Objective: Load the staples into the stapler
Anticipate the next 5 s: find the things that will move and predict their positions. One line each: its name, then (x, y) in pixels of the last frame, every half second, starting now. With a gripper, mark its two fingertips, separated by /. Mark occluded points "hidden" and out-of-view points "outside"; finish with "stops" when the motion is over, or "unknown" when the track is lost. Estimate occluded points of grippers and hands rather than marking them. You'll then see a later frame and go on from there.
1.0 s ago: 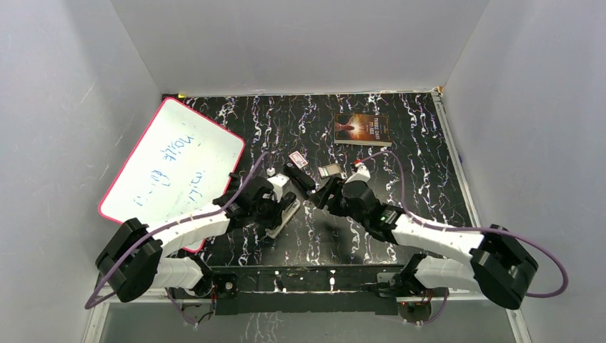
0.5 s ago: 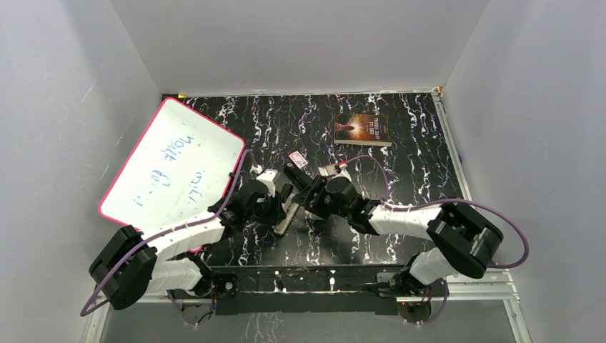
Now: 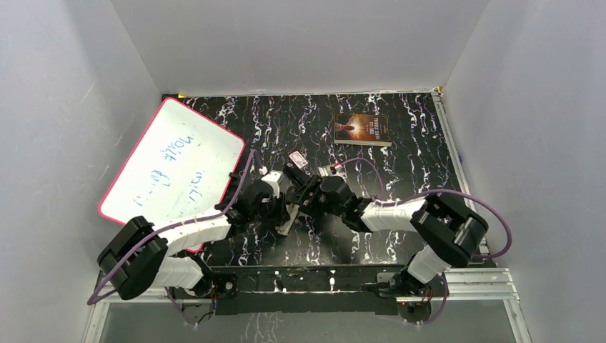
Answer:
grey and black stapler: (290, 215) (290, 216) (289, 217) (290, 218) (298, 231) (304, 241) stops
black stapler: (300, 181) (300, 181) (300, 181) (300, 181) (300, 181) (300, 181) (300, 181) (300, 181) (301, 182) (300, 187) (307, 191)
small tray of staples: (329, 171) (329, 171) (329, 171) (329, 171) (329, 171) (329, 171) (329, 171) (329, 171) (330, 170) (338, 149) (338, 149)
robot's left gripper: (284, 215)/(289, 217) (285, 216)/(291, 217) (283, 219)/(289, 220) (280, 217)/(286, 220) (298, 234)/(299, 240) (300, 221)/(297, 240) (297, 151)/(296, 170) (296, 162)/(292, 178) (291, 171)/(289, 179) (290, 190)/(291, 196) (290, 202)/(295, 206)
robot's right gripper: (288, 197)/(299, 207) (286, 196)/(296, 206) (290, 201)/(295, 205) (307, 192)/(319, 201) (331, 199)/(349, 203) (329, 202)/(348, 201) (327, 199)/(346, 196) (329, 202)/(348, 198) (330, 201)/(349, 198) (331, 186)/(348, 192) (313, 177)/(327, 188)

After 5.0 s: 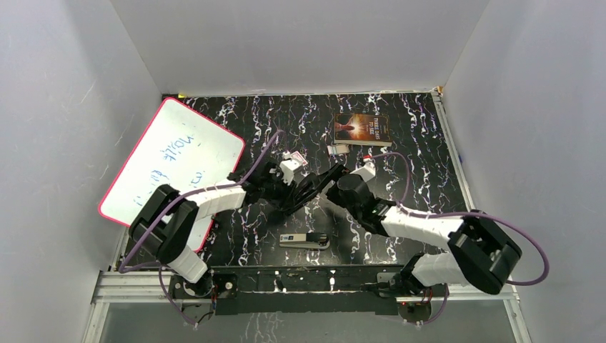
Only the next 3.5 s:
robot's left gripper: (290, 202)/(294, 206) (295, 204)/(300, 206) (295, 204)/(300, 206) (296, 204)/(300, 206) (295, 204)/(299, 206) (284, 199)/(286, 204) (275, 166)/(289, 191) (226, 162)/(257, 164)
robot's right gripper: (314, 177)/(329, 188) (304, 176)/(315, 186) (303, 177)/(314, 188) (303, 181)/(311, 188) (304, 178)/(315, 188) (322, 179)/(339, 183) (337, 174)/(362, 169) (352, 163)/(379, 162)

